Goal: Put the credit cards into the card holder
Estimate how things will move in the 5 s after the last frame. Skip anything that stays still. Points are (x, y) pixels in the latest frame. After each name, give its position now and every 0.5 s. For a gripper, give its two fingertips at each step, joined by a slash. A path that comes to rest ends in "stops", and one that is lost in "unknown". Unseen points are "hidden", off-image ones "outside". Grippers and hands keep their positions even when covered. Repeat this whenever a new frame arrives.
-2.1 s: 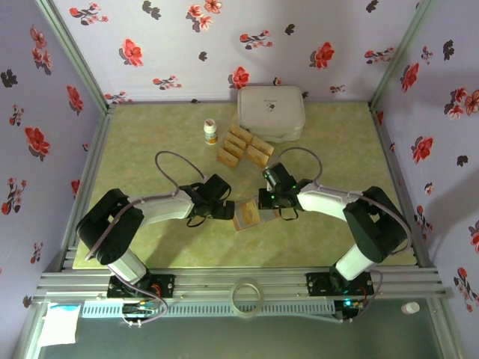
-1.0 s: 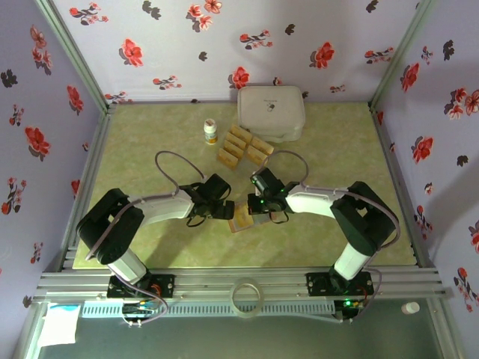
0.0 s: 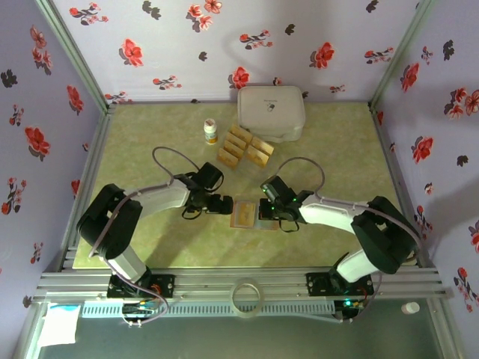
robot's left gripper: (202, 207)/(226, 208) (200, 198)/(224, 200) (205, 202)/(230, 206) (204, 202)/(229, 208) (204, 202)/(229, 208) (199, 202)/(224, 207) (202, 205)/(227, 212) (202, 208)/(227, 215) (202, 208)/(227, 215) (202, 208)/(227, 214) (190, 205)/(215, 209)
robot's right gripper: (264, 211)/(264, 211) (255, 203)/(255, 203) (255, 206)/(255, 206) (254, 208)/(254, 208) (250, 206)/(250, 206) (254, 204)/(254, 204) (258, 212)/(258, 212) (254, 213)/(254, 213) (251, 213)/(251, 213) (249, 212)/(249, 212) (252, 204)/(260, 204)

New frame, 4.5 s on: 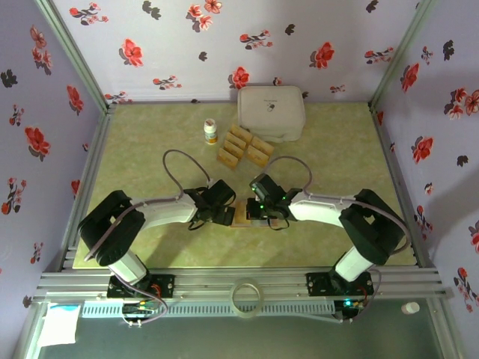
robot's left gripper: (202, 208)/(227, 214) (190, 205)/(215, 209) (196, 200)/(222, 205) (202, 204)/(227, 211) stops
robot's right gripper: (249, 212)/(249, 212) (252, 204)/(259, 204) (264, 208)/(275, 209) (263, 209)/(273, 210) (262, 211)/(271, 212) (254, 207)/(260, 209) (245, 203)/(251, 205) (252, 202)/(259, 204) (262, 208)/(272, 210) stops

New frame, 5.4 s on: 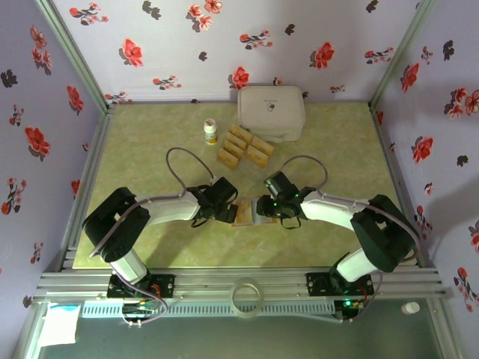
gold credit card: (257, 156) (257, 156) (257, 156) (257, 156) (257, 156) (257, 156) (257, 156) (257, 156) (257, 153) (257, 151) (260, 169)
robot's left gripper: (206, 205)/(230, 212) (204, 205)/(229, 211) (184, 203)/(210, 203) (185, 203)/(211, 204) (205, 194)/(231, 198) (205, 200)/(230, 205) (201, 205)/(226, 209) (201, 205)/(226, 209) (201, 205)/(226, 209) (199, 204)/(224, 209) (200, 197)/(225, 202)
robot's right gripper: (260, 209)/(270, 210) (248, 207)/(257, 208) (233, 207)/(241, 208) (224, 198)/(238, 200) (247, 166)/(272, 169) (256, 159)/(267, 155) (257, 153)/(264, 149) (259, 153)/(262, 152) (259, 152)/(259, 152) (258, 142)/(258, 142) (264, 165)/(264, 165)

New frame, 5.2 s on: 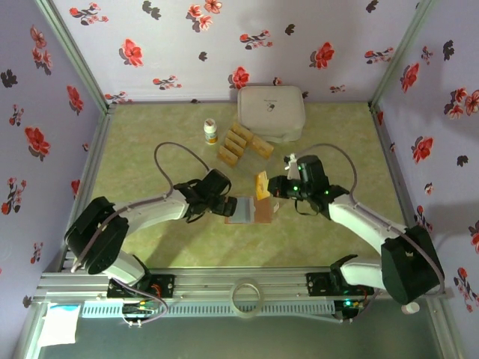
gold credit card: (262, 185) (257, 190) (255, 195) (252, 199) (249, 199) (250, 200) stops
robot's right gripper: (268, 184)/(268, 184) (263, 190)/(263, 190) (259, 196)/(259, 196) (258, 200)/(258, 200) (255, 199)/(255, 199) (255, 201)/(255, 201) stops

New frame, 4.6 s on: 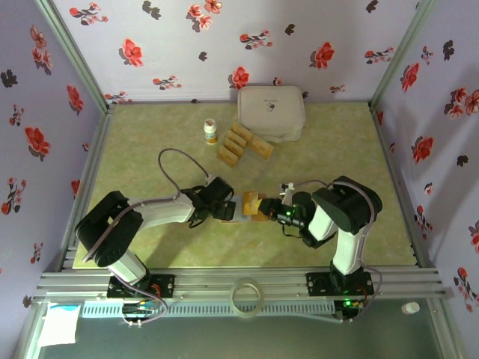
gold credit card: (250, 203) (249, 204) (249, 205) (249, 206) (248, 206) (248, 206) (249, 206) (249, 206) (249, 205) (252, 205) (261, 195)
robot's right gripper: (257, 203)/(257, 203) (255, 205)/(255, 205) (255, 206)/(255, 206) (256, 207)/(256, 207) (254, 207)/(254, 207) (254, 207)/(254, 207) (254, 208)/(254, 208) (254, 207)/(254, 207) (254, 207)/(254, 207) (256, 206)/(256, 206) (270, 179)/(270, 179)

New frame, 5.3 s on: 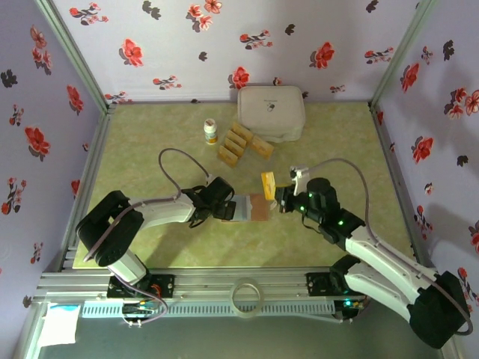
brown card holder with clear sleeves: (245, 208) (243, 207) (241, 206) (240, 206) (239, 206) stops
gold credit card: (269, 186) (265, 200) (255, 204) (249, 202) (247, 199) (246, 199) (245, 199) (244, 198) (243, 194) stops
robot's left gripper: (203, 203)/(228, 208) (202, 202)/(227, 207) (199, 202)/(224, 207) (198, 202)/(223, 207) (197, 201)/(223, 207) (192, 202)/(218, 206) stops
robot's right gripper: (275, 187)/(275, 187) (273, 204)/(273, 204) (261, 205)/(261, 205) (255, 203)/(255, 203) (253, 201)/(253, 201) (253, 199)/(253, 199) (251, 199)/(251, 199) (252, 198)/(252, 198) (250, 194)/(250, 194) stops

